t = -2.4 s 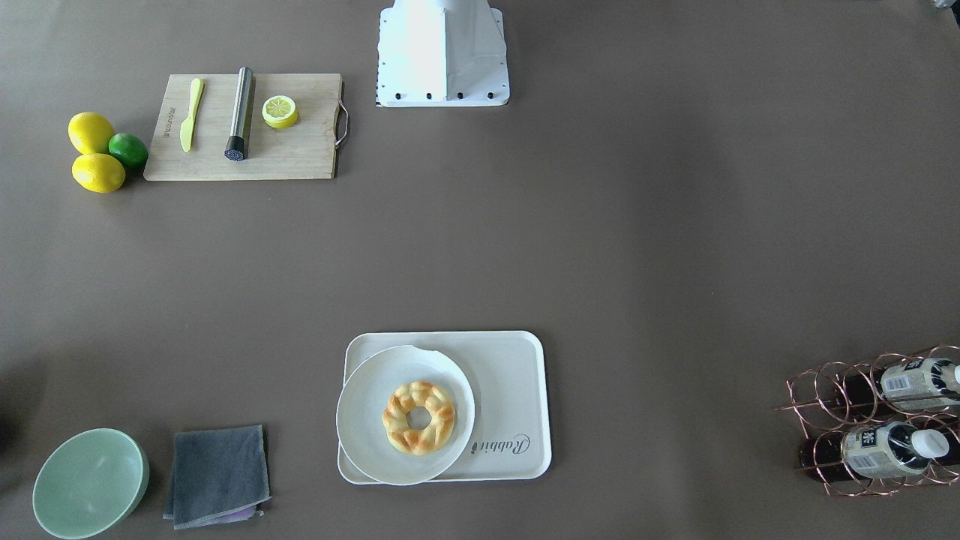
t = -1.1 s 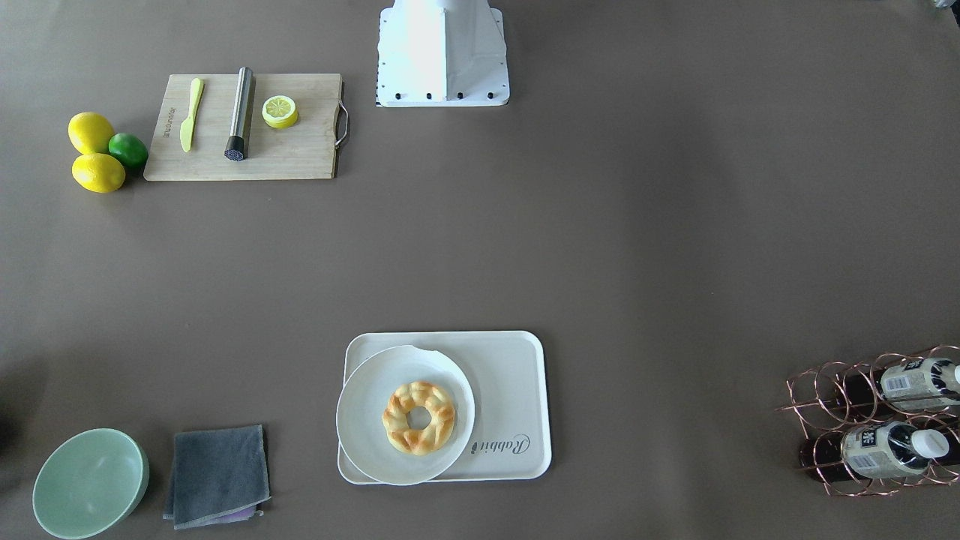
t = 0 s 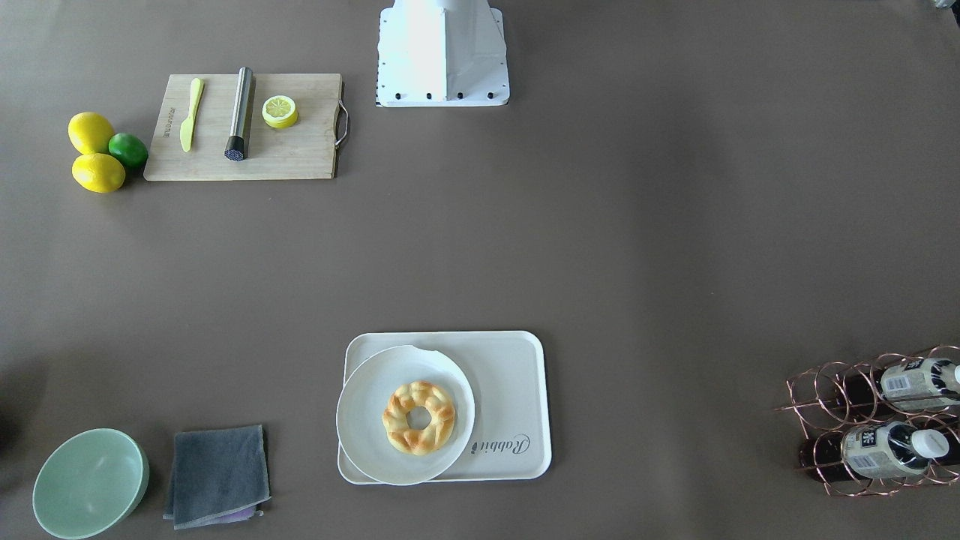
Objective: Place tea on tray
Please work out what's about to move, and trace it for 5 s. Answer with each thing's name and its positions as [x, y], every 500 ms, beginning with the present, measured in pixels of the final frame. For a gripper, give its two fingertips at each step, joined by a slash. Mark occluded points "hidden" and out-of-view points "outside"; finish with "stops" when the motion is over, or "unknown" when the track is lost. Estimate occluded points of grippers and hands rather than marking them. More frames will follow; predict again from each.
robot's left gripper: outside outside outside outside outside outside outside/[958, 196] [955, 248]/[897, 253] outside/[907, 293] outside/[918, 311] outside/[950, 324]

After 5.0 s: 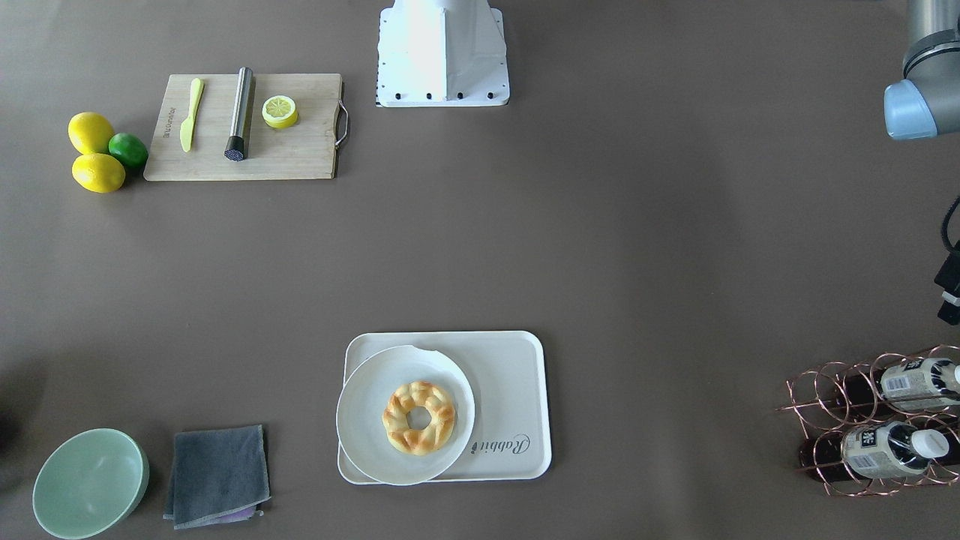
dark tea bottle with white cap: [906, 387] [906, 387] [906, 387] [906, 387] [906, 387] [906, 387] [906, 387] [914, 384] [924, 377] [935, 371] [951, 333]
robot's left gripper: outside/[947, 321] outside outside/[938, 378] outside/[933, 376] outside/[939, 376] outside/[950, 377] outside/[949, 383] outside/[958, 388] outside outside outside

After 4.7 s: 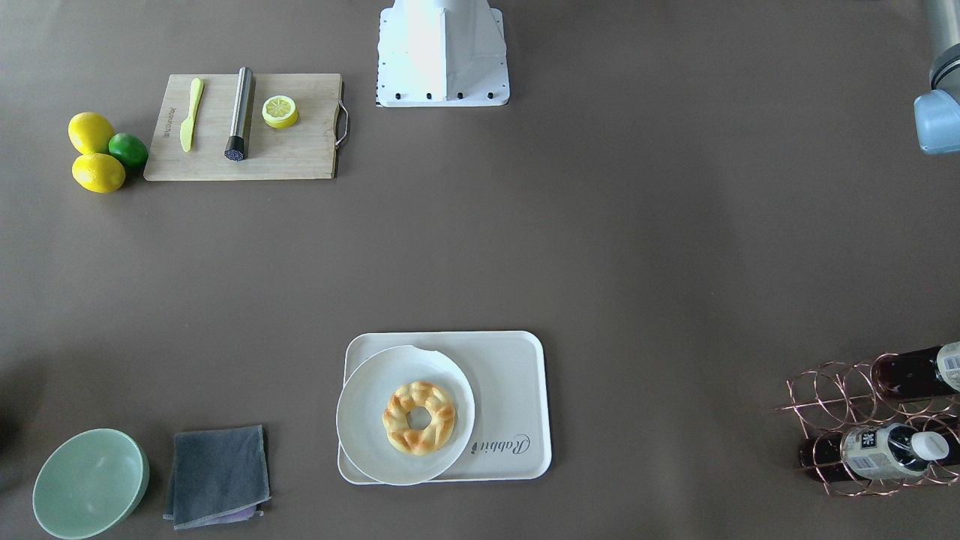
dark tea bottle with white cap: [939, 369] [958, 312] [880, 288] [793, 267] [661, 246] [540, 232] [483, 223] [455, 222] [449, 226] [443, 231] [443, 233]
robot's left gripper: outside outside outside [906, 255]/[880, 256] [711, 230]/[685, 231] [552, 204]/[528, 206] [497, 191]/[473, 193] [468, 185]/[444, 188] [454, 189]/[430, 191] [455, 201]/[432, 203] [458, 203]/[436, 205]

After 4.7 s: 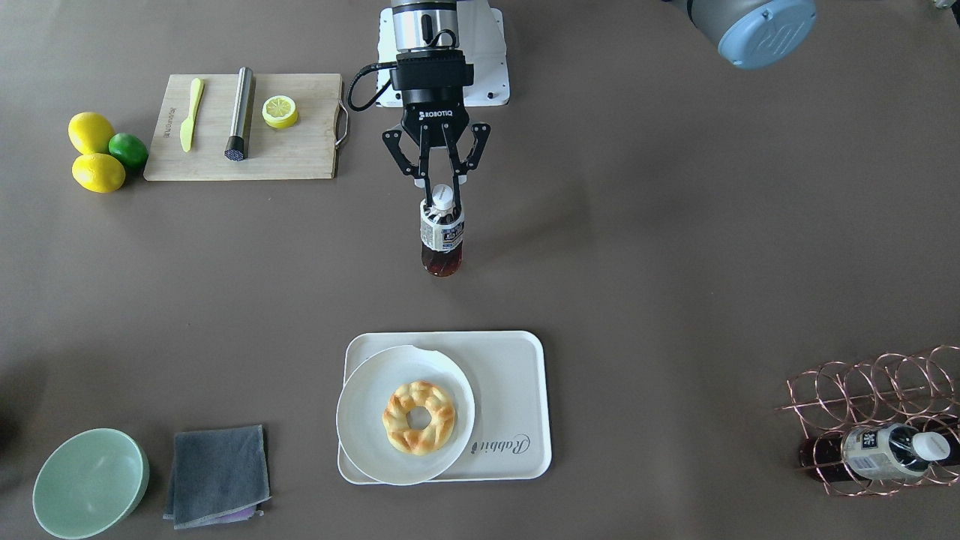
robot's left gripper: [456, 202]/[433, 204] [458, 203]/[435, 205] [469, 205]/[431, 208] [478, 194]/[415, 197] [499, 196]/[431, 196] [657, 245]/[588, 249] [787, 257]/[720, 274] [916, 256]/[848, 275] outside/[935, 233] outside/[941, 219] outside/[929, 214]
robot's right gripper: outside outside outside outside outside outside outside [66, 233]/outside [220, 231]/[154, 235] [289, 207]/[224, 214] [344, 175]/[279, 185]

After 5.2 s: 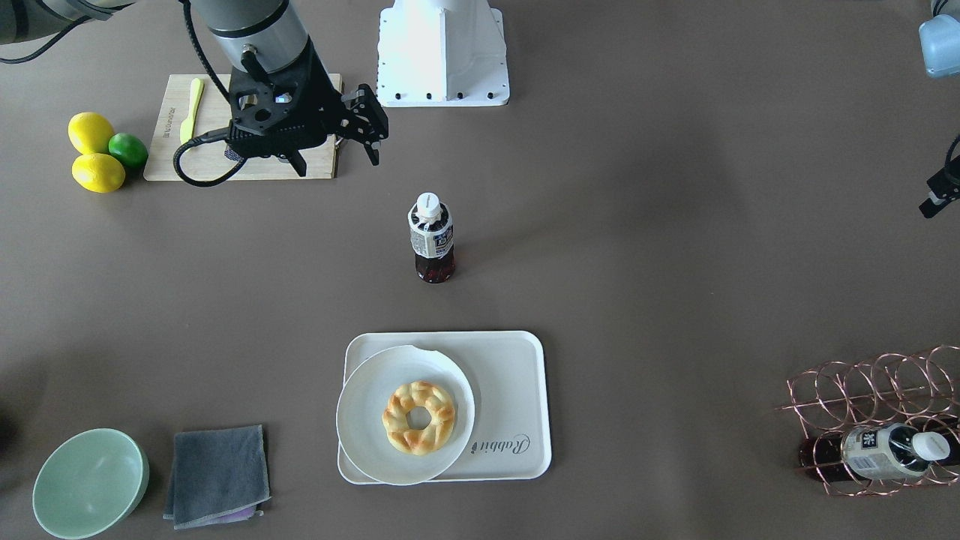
dark tea bottle with white cap: [432, 240] [432, 240] [432, 240] [432, 240] [432, 240] [436, 245] [441, 250] [457, 281] [482, 330] [507, 380] [510, 384]
robot's left gripper: outside/[928, 213] outside/[928, 214] outside/[927, 220] outside/[926, 227] outside/[927, 235] outside/[928, 242] outside/[928, 246] outside/[931, 247] outside/[936, 248] stops
robot's right gripper: [376, 165]/[310, 175] [431, 156]/[366, 163] [456, 173]/[393, 180] [462, 200]/[399, 206] [455, 207]/[402, 212] [445, 209]/[415, 212] [442, 211]/[419, 213] [488, 240]/[461, 242] [522, 321]/[495, 323] [527, 357]/[500, 360] [532, 353]/[507, 356]

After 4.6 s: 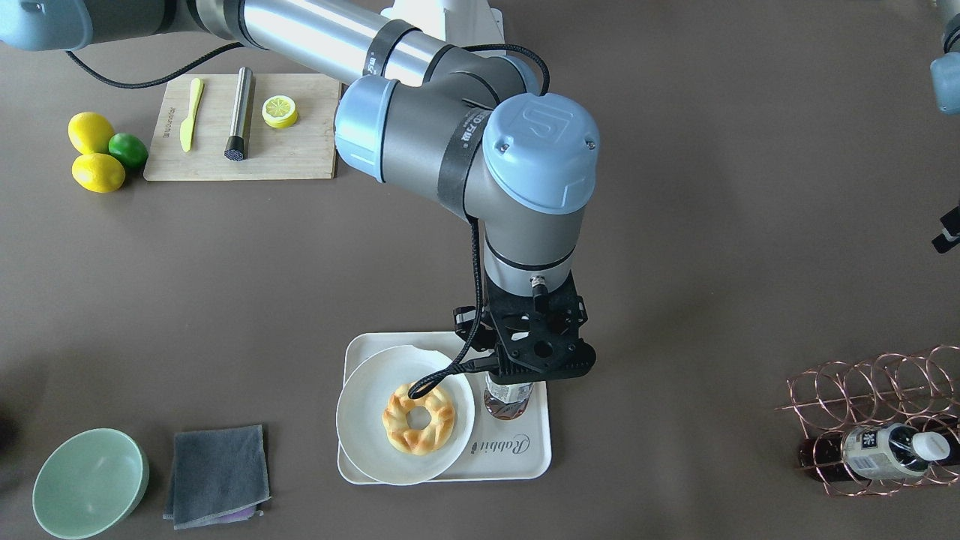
robot's left gripper: outside/[941, 248] outside/[941, 250] outside/[940, 250] outside/[941, 257] outside/[958, 257] outside outside outside stops
robot's right gripper: [528, 357]/[501, 360] [532, 353]/[507, 356] [532, 354]/[504, 357] [551, 350]/[488, 356] [543, 302]/[464, 308] [362, 233]/[278, 239] [82, 234]/outside outside outside outside outside

